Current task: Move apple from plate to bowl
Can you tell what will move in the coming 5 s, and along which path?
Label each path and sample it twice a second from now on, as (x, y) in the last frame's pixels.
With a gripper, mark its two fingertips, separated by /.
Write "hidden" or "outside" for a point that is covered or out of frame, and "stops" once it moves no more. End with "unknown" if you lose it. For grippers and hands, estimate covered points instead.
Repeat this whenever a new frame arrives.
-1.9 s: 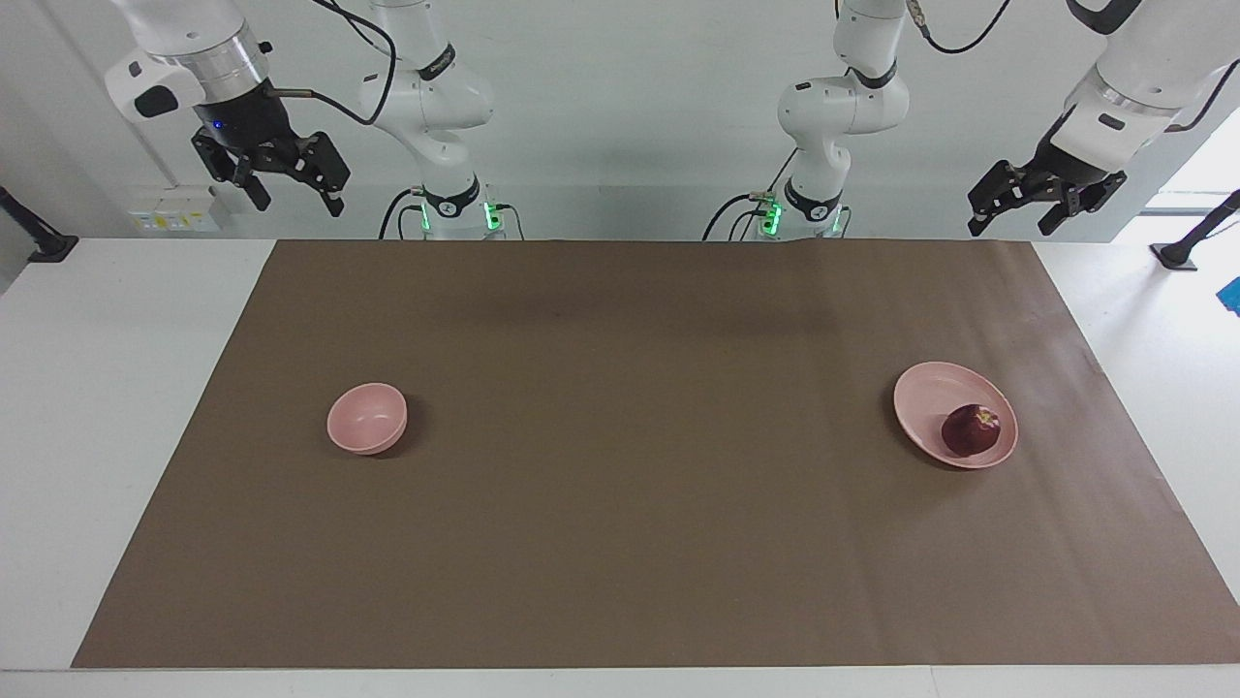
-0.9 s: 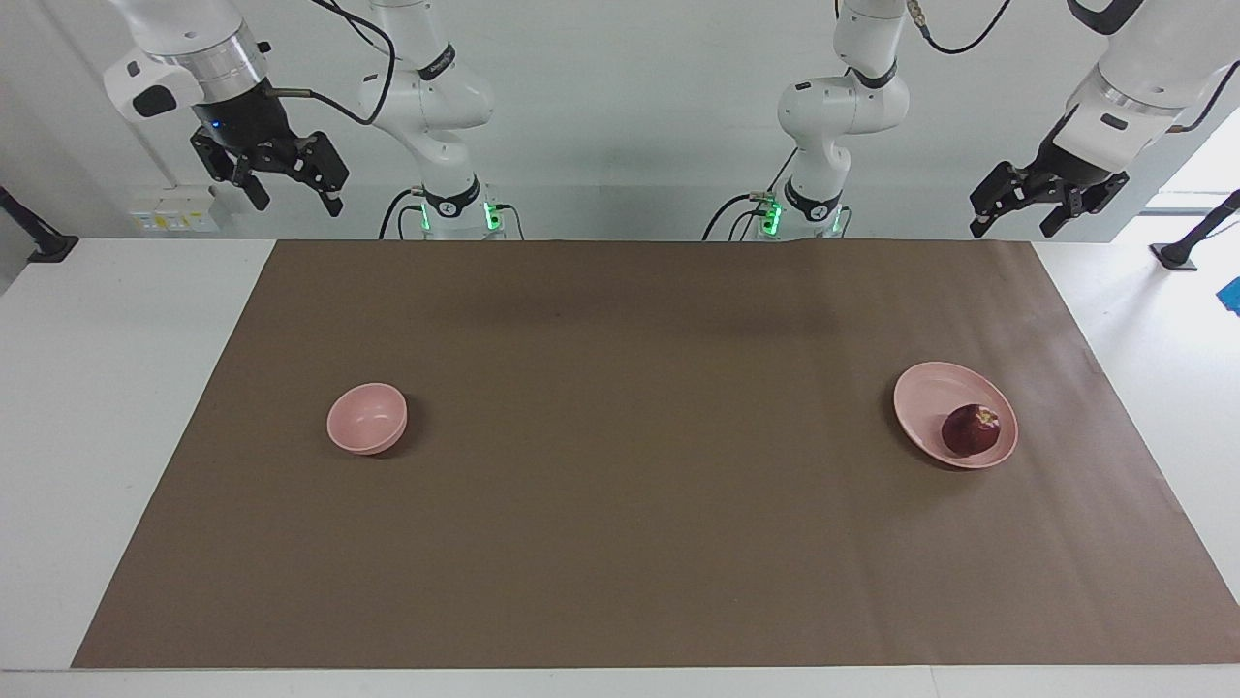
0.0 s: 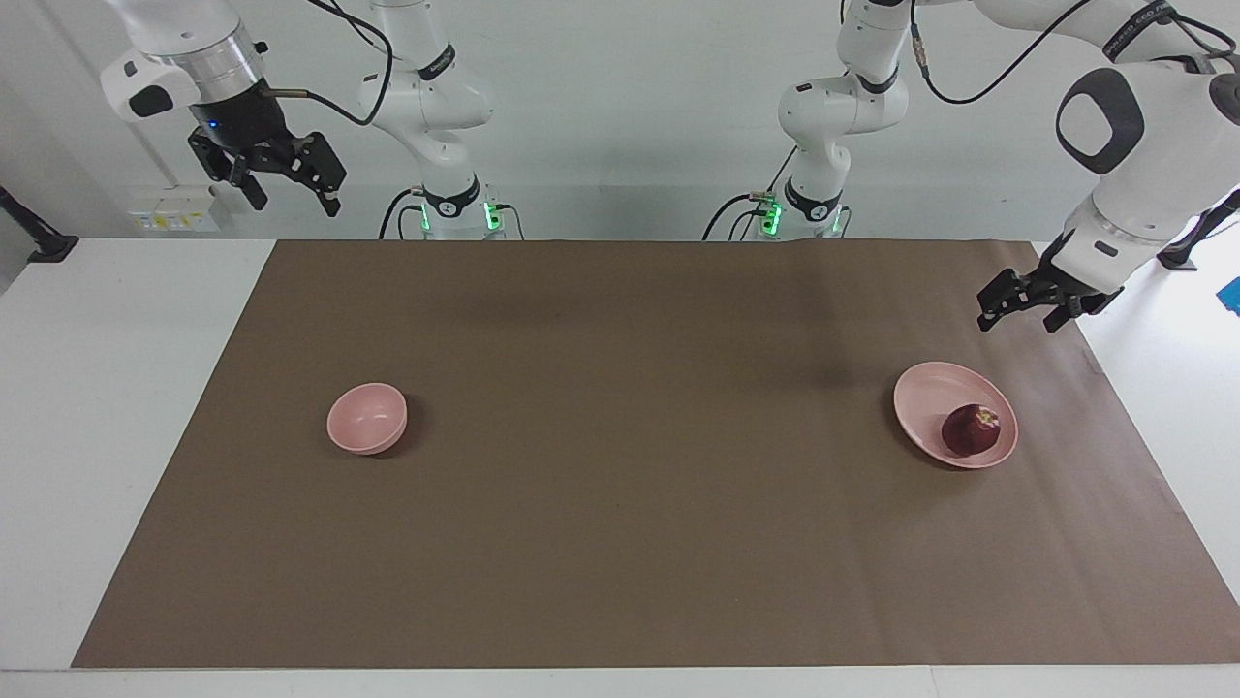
dark red apple: (971, 430) (971, 430) (971, 430) (972, 432) (973, 413) (973, 380) (964, 346) (903, 318) (806, 284) (698, 243) (593, 214)
robot's left gripper: (986, 327)/(1048, 328) (980, 384)/(1038, 385) (958, 433)/(1011, 432) (948, 445)/(996, 443) (939, 435)/(982, 434) (938, 393)/(981, 394) (946, 350)/(990, 351) (887, 328)/(922, 320) (784, 306)/(808, 287) (677, 252)/(702, 231) (557, 224)/(580, 203)
robot's right gripper: (265, 204)/(332, 210) (265, 204)/(331, 210) (265, 204)/(331, 210) (265, 203)/(331, 210) (265, 203)/(331, 210) (266, 203)/(333, 209) (293, 204)/(358, 204) (365, 245)/(418, 232) (450, 288)/(489, 266) (507, 279)/(532, 250) (527, 251)/(545, 219)

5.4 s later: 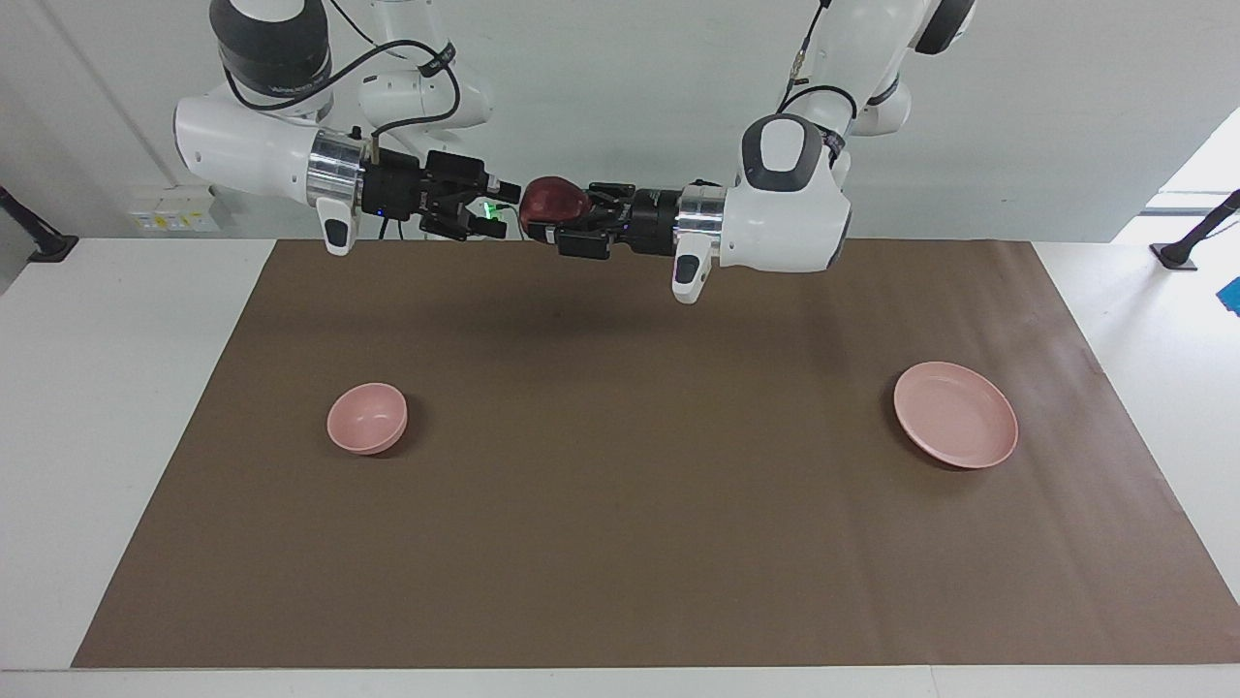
dark red apple: (552, 207) (529, 199) (517, 193) (517, 192) (521, 192) (519, 200) (503, 223) (457, 286) (415, 331) (373, 377) (362, 409)
robot's left gripper: (530, 227)/(550, 201) (505, 216)/(524, 189) (492, 210)/(512, 183) (492, 209)/(511, 182) (496, 215)/(519, 182) (538, 254)/(563, 226) (594, 305)/(628, 282) (681, 358)/(706, 327) (712, 366)/(742, 335) (801, 364)/(846, 345) (870, 345)/(925, 343)
robot's right gripper: (508, 230)/(519, 196) (507, 218)/(515, 180) (514, 217)/(523, 178) (519, 216)/(527, 184) (522, 215)/(530, 184) (524, 214)/(532, 184) (500, 237)/(517, 213) (444, 299)/(476, 287) (388, 339)/(435, 333) (339, 383)/(389, 375) (337, 420)/(386, 409)

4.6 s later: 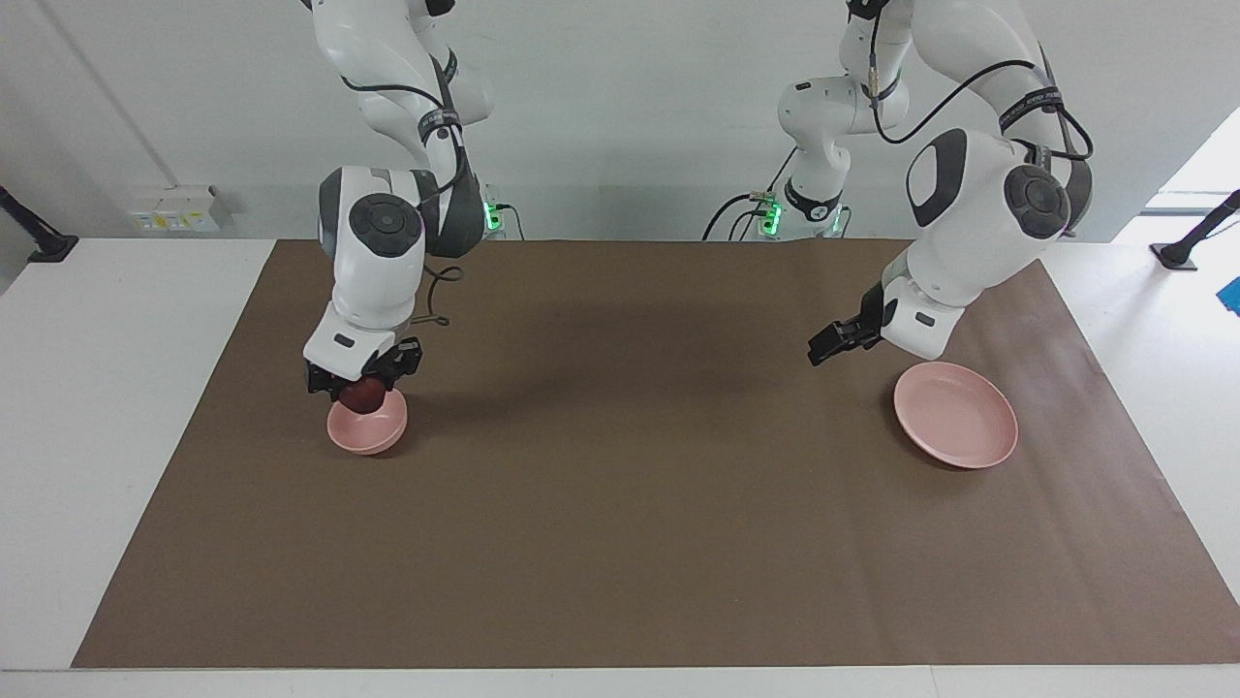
dark red apple: (362, 388) (363, 414) stops
robot's left gripper: (817, 360)/(865, 346) (882, 336)/(939, 337) (936, 305)/(1000, 308) (939, 263)/(1006, 264) (941, 253)/(1009, 256) (957, 256)/(1026, 258) (957, 269)/(1025, 271) (972, 246)/(1042, 248) stops
robot's right gripper: (335, 396)/(385, 386) (338, 424)/(386, 413) (333, 432)/(381, 421) (344, 434)/(390, 422) (342, 432)/(388, 420) (338, 428)/(384, 416) (334, 426)/(392, 412) (327, 403)/(390, 393) (300, 316)/(371, 310) (291, 208)/(359, 206) (234, 199)/(300, 200)

